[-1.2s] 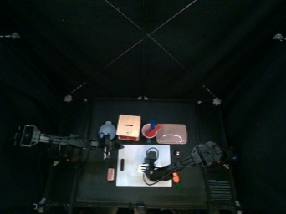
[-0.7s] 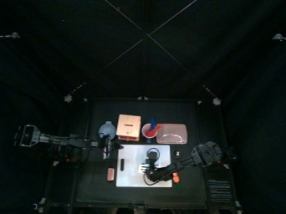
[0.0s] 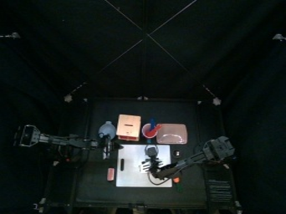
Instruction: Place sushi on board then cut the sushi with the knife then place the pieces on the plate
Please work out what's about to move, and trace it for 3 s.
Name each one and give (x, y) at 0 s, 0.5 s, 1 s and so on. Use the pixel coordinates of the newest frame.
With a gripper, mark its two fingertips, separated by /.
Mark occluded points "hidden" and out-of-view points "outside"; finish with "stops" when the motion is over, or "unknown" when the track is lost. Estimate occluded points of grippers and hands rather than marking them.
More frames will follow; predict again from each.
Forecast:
left gripper: (123, 147)/(123, 147) (123, 147)/(123, 147) (121, 146)/(121, 145) (120, 144)/(120, 143) stops
right gripper: (142, 170)/(142, 163) (151, 156)/(149, 149) (156, 142)/(153, 137) (160, 128)/(157, 124) (161, 120)/(159, 118) (158, 122)/(155, 119) (155, 125)/(151, 121)

